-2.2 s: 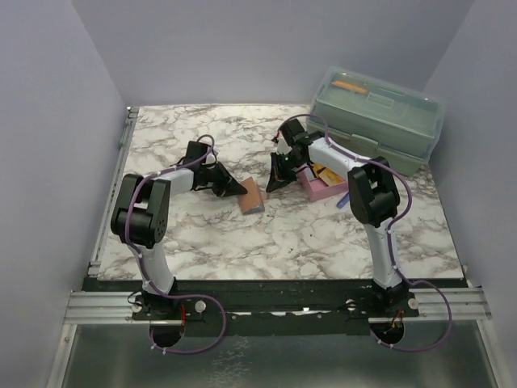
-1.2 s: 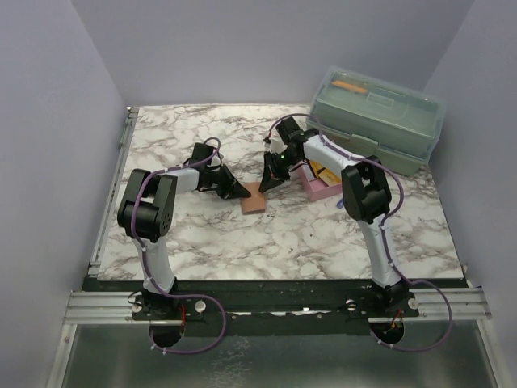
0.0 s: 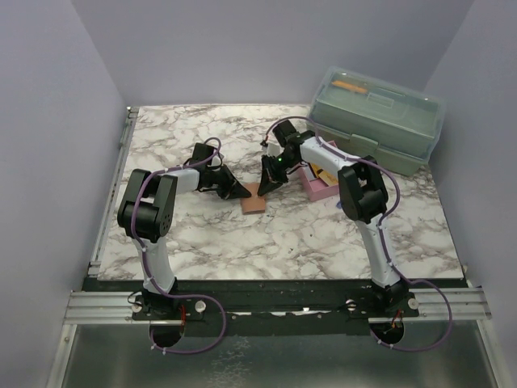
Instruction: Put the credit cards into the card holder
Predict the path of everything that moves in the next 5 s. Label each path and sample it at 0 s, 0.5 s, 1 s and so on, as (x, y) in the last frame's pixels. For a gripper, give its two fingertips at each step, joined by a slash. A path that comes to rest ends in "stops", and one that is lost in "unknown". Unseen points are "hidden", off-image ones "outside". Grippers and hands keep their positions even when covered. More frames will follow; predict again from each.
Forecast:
robot's left gripper: (249, 195)/(250, 194) (250, 195)/(250, 194) (250, 195)/(250, 195) (249, 196)/(251, 194) (243, 206)/(244, 205) (245, 206)/(245, 205) (245, 206)/(246, 205) (246, 207)/(246, 206) stops

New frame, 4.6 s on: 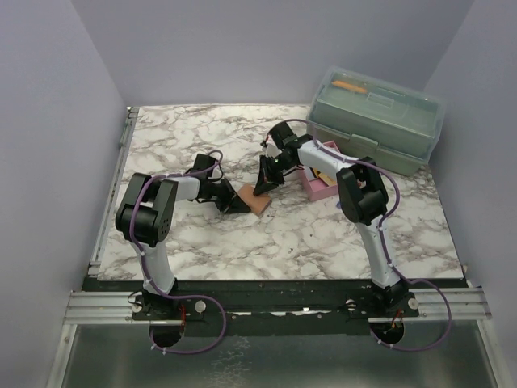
brown leather card holder: (254, 200) (254, 199) (253, 199) (253, 198) (254, 198) (254, 197) (254, 197) (252, 197) (255, 203) (258, 211) (259, 214)
robot's left gripper: (249, 209)/(250, 209) (247, 207)/(248, 206) (244, 205)/(245, 204) (243, 203)/(244, 203) (244, 202)/(245, 201) (244, 200)/(245, 199) (245, 200)/(245, 199) (240, 180)/(247, 173) (247, 187)/(254, 182) (258, 194)/(267, 187) (248, 193)/(251, 190)
robot's right gripper: (255, 195)/(255, 195) (253, 194)/(256, 195) (255, 195)/(255, 195) (257, 195)/(257, 195) (257, 194)/(257, 194) (257, 195)/(257, 195) (257, 196)/(257, 196) (257, 194)/(257, 194) (261, 194)/(261, 194) (272, 210)/(272, 210) (270, 208)/(270, 208)

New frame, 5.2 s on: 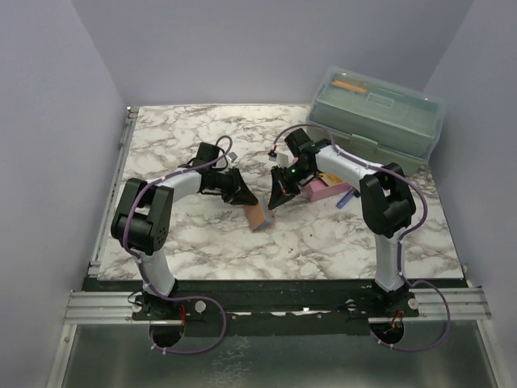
robot's left gripper: (254, 201)/(256, 200) (257, 205)/(259, 204) (258, 205)/(259, 204) (258, 205)/(259, 204) (258, 205)/(260, 204) (259, 205)/(260, 204) (259, 205)/(260, 204) (259, 205)/(260, 204) (259, 204)/(260, 202) (232, 173)/(238, 167) (227, 148)/(242, 137)
robot's right gripper: (270, 208)/(270, 208) (267, 210)/(267, 210) (265, 214)/(265, 214) (265, 215)/(265, 215) (267, 215)/(267, 215) (265, 215)/(265, 215) (262, 216)/(262, 216) (263, 214)/(263, 214) (263, 214)/(263, 214) (257, 190)/(268, 195) (292, 131)/(319, 131)

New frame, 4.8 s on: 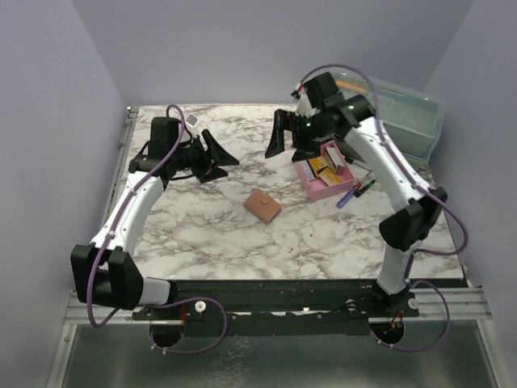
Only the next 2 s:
brown leather card holder: (263, 206) (263, 206) (263, 206) (256, 201) (230, 179)
robot's left gripper: (227, 172)/(238, 161) (207, 110)/(228, 102) (258, 207)/(285, 203) (249, 209)/(271, 216) (206, 178)/(224, 178)
robot's right gripper: (268, 156)/(292, 160) (340, 117)/(373, 116) (348, 145)/(381, 148) (357, 149)/(389, 156) (343, 150)/(373, 159)

